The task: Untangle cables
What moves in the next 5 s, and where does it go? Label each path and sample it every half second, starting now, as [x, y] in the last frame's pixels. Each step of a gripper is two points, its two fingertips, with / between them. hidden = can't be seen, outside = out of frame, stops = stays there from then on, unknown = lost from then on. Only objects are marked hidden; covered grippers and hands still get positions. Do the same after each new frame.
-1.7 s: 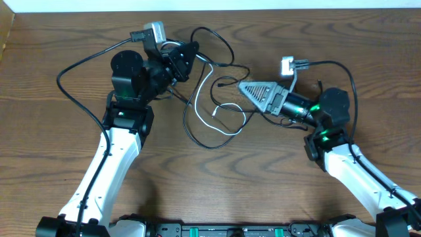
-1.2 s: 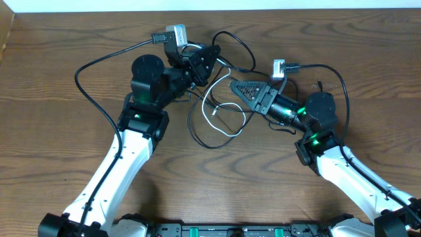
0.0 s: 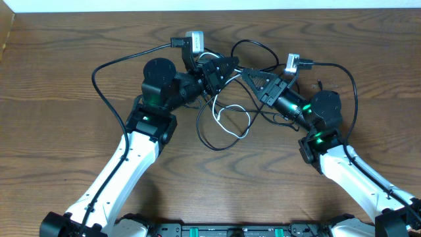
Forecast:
white cable: [224, 99] [225, 102] [227, 106] [230, 107] [229, 102] [229, 102] [217, 102] [212, 102] [212, 106] [216, 112] [221, 118]
long black cable: [249, 102] [250, 103] [251, 104] [251, 105] [250, 107] [250, 107] [244, 106] [242, 108] [242, 109] [243, 110] [245, 112]
short black cable: [234, 71] [236, 74] [238, 77] [237, 80] [232, 80] [229, 82] [211, 84] [202, 84] [198, 91] [201, 101] [205, 110]
robot's left gripper: [237, 59]/[238, 59] [238, 62]/[239, 62] [247, 68]/[248, 68] [250, 68]/[251, 69] [236, 63]/[237, 63] [232, 62]/[233, 62] [214, 57]/[215, 57] [214, 57]/[215, 57] [203, 55]/[204, 55] [211, 78]/[212, 78] [221, 101]/[222, 101]
robot's right gripper: [244, 72]/[245, 73] [245, 73]/[245, 73] [245, 77]/[247, 78] [248, 84]/[252, 87] [252, 94]/[255, 95] [252, 92]/[252, 92] [233, 97]/[233, 97] [218, 129]/[218, 129] [207, 161]/[207, 161] [208, 166]/[208, 166] [209, 141]/[209, 141]

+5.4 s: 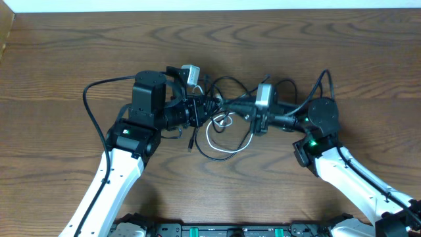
white cable: [222, 124] [216, 119] [210, 115] [204, 106] [204, 113] [205, 126] [203, 130] [201, 130] [201, 130] [200, 130] [217, 113]
short black cable: [205, 109] [197, 105] [189, 102] [188, 90] [183, 99] [181, 112] stops
robot's left gripper: [220, 102]/[221, 102] [219, 102]/[220, 102] [199, 74]/[200, 73] [182, 62]/[184, 61] [174, 72]/[190, 66] [160, 135]/[177, 118] [150, 138]/[167, 120] [124, 137]/[144, 120] [120, 139]/[147, 118] stops
robot's right gripper: [223, 102]/[223, 102] [236, 91]/[236, 91] [243, 120]/[243, 120] [239, 136]/[259, 126] [236, 136]/[255, 124] [235, 132]/[254, 119] [234, 133]/[254, 120] [223, 154]/[232, 125] [211, 148]/[219, 117] [195, 151]/[199, 124] [195, 137]/[195, 137]

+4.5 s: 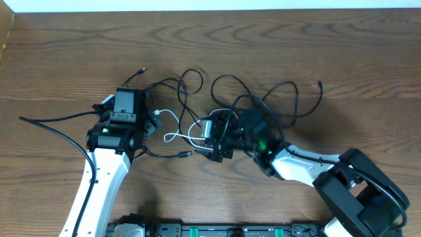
white cable: [200, 130] [217, 113] [234, 95] [263, 74] [290, 70] [292, 79] [305, 109] [338, 97] [403, 101] hidden hidden
robot's right gripper: [195, 151]/[199, 124] [195, 137]/[195, 137] [212, 100]/[212, 100] [295, 53]/[295, 53] [329, 21]/[329, 21] [331, 34]/[331, 34] [326, 95]/[326, 95] [373, 69]/[373, 69] outside outside outside

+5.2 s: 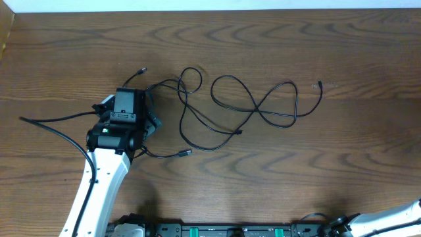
long black cable: [242, 109] [242, 109] [242, 109] [242, 109] [242, 109] [242, 109] [242, 109] [242, 109] [244, 110] [234, 94] [243, 74]
robot's right gripper: outside outside outside outside [401, 69]/outside [282, 72]/[305, 63] [231, 100]/[250, 92] [218, 121]/[236, 106] [229, 112]/[229, 112] [256, 29]/[256, 29] outside

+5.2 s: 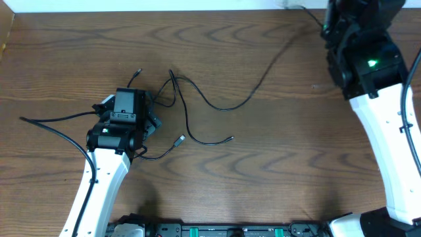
long black cable: [253, 69] [272, 75] [297, 93] [305, 97] [306, 97] [306, 97] [306, 97] [307, 91] [318, 73] [338, 77] [360, 100]
short black cable: [174, 117] [174, 117] [174, 117] [174, 117] [174, 117] [174, 117] [174, 117] [174, 117] [186, 110] [211, 101] [240, 95]
robot's right gripper: outside outside outside outside [376, 45]/[409, 46] [297, 74]/[316, 53] [288, 109]/[302, 86] [297, 88]/[297, 88] [339, 23]/[339, 23] outside outside

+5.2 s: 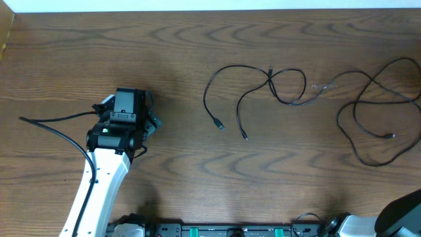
short black cable: [251, 92] [251, 92] [251, 92] [251, 92] [250, 91] [272, 62] [268, 47] [250, 42] [240, 36] [238, 51] [234, 66]
robot's right gripper: outside [378, 63]/[405, 71] [307, 74]/[326, 74] [286, 80]/[304, 78] [291, 83]/[291, 83] [323, 10]/[323, 10] outside outside outside outside [243, 43]/[258, 35]

